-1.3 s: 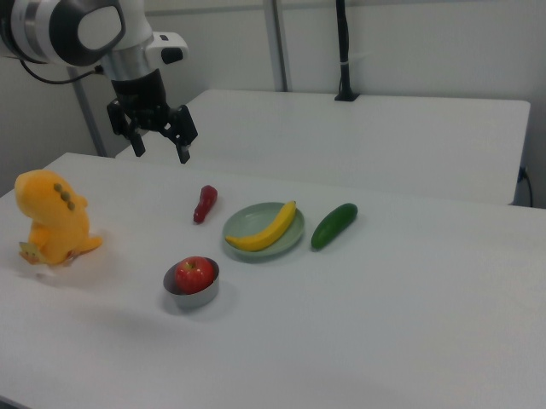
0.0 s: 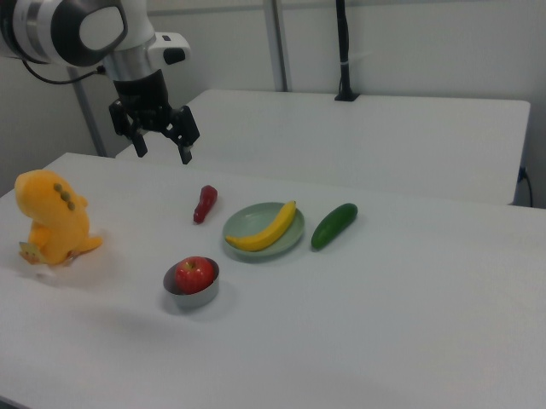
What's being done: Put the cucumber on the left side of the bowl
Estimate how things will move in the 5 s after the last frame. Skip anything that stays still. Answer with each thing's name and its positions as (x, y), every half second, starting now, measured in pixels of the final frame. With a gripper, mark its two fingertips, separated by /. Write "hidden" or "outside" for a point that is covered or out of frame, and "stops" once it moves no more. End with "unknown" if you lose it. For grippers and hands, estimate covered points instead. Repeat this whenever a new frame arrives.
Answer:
green cucumber: (334, 226) (334, 226) (334, 226) (334, 226) (334, 226) (334, 226) (334, 226) (334, 226) (333, 219) (332, 209) (330, 199)
gripper: (188, 162)/(147, 156) (195, 174)/(155, 167) (209, 180)/(171, 175) (212, 183)/(174, 177) (258, 187)/(223, 180) (318, 206)/(286, 195) (349, 222)/(318, 208) (354, 227)/(325, 213) (350, 230)/(325, 218) (340, 227)/(325, 220) (339, 202)/(324, 195)

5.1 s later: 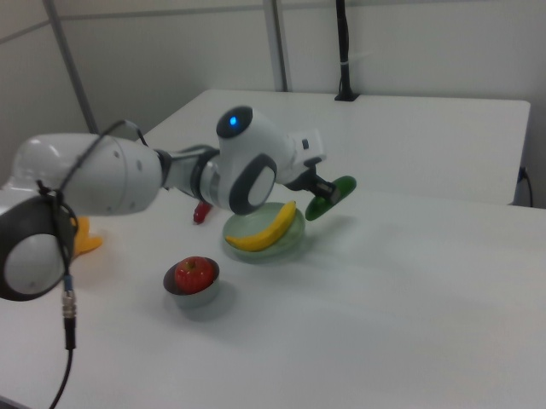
green cucumber: (330, 198) (256, 199) (195, 204) (176, 225) (158, 246) (148, 262) (153, 268) (158, 275) stops
gripper: (336, 200)/(320, 193) (279, 192)/(263, 186) (193, 205)/(175, 198) (143, 233)/(123, 227) (144, 245)/(126, 239) (160, 266)/(143, 261) (171, 267)/(148, 262) (176, 253)/(143, 244) (157, 204)/(128, 192) (141, 169)/(113, 156) (153, 169)/(123, 155)

